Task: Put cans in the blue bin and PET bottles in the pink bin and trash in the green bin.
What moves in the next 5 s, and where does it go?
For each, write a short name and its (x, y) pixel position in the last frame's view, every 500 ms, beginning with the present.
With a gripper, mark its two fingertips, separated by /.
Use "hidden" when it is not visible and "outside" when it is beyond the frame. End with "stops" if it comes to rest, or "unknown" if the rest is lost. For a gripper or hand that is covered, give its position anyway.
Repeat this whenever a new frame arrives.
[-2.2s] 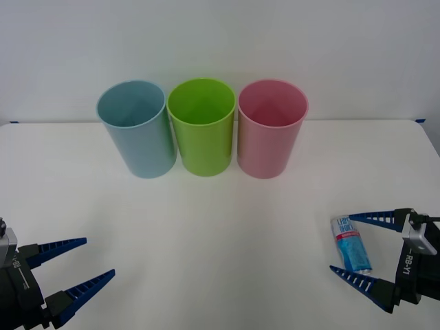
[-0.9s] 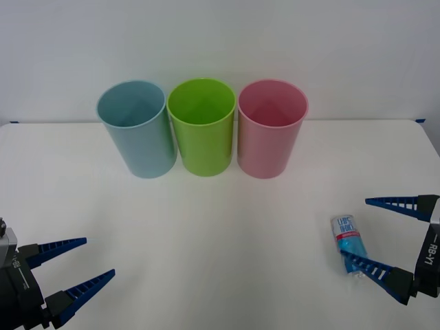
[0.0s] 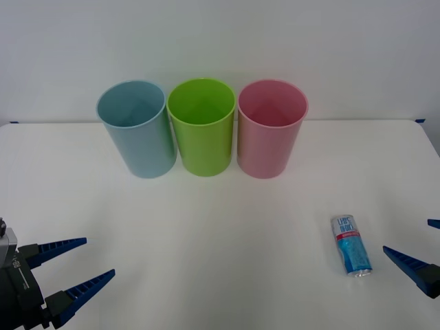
blue and white soda can: (351, 245) (351, 245) (351, 245) (351, 245) (351, 245) (351, 245) (351, 245) (351, 245) (349, 243) (342, 234) (335, 221)
robot's right gripper: (389, 248)/(429, 222) (383, 248)/(426, 229) (372, 254)/(416, 239) (364, 251)/(407, 238) (350, 249)/(390, 238) (338, 251)/(378, 240) (328, 249)/(366, 239) (325, 251)/(362, 242) (335, 250)/(356, 244) (340, 245)/(345, 244) (324, 223)/(328, 221)

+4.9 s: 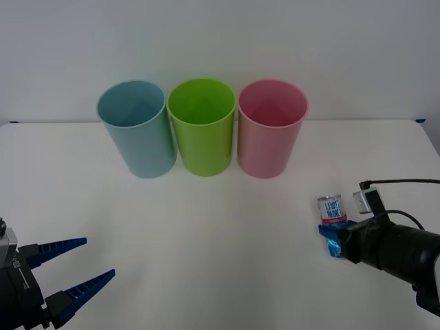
blue and white soda can: (335, 225) (329, 195) (322, 165) (312, 135) (255, 109) (205, 90) (163, 71) (140, 58) (132, 44) (125, 53) (129, 74)
robot's right gripper: (325, 227)/(331, 225) (319, 201)/(323, 198) (343, 171)/(346, 167) (292, 138)/(295, 132) (236, 112)/(241, 107) (189, 93)/(194, 89) (147, 72)/(153, 69) (126, 57)/(133, 54) (120, 45)/(126, 42) (116, 55)/(122, 52) (114, 62)/(117, 60)

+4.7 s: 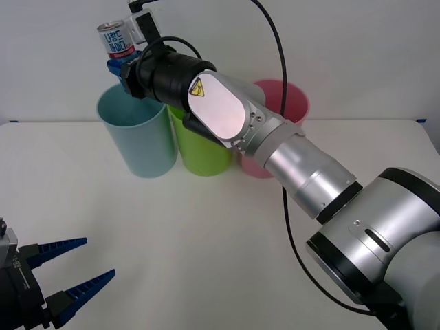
blue and white soda can: (123, 56) (132, 83) (141, 110) (149, 135) (149, 135) (149, 135) (148, 138) hidden hidden hidden hidden
robot's right gripper: (114, 59)/(119, 57) (116, 63)/(120, 61) (111, 65)/(126, 58) (98, 71)/(137, 51) (78, 56)/(121, 38) (127, 46)/(167, 26) (198, 79)/(232, 51) (258, 140)/(286, 103) (307, 194)/(331, 153) (328, 225)/(351, 182) (344, 251)/(364, 203)

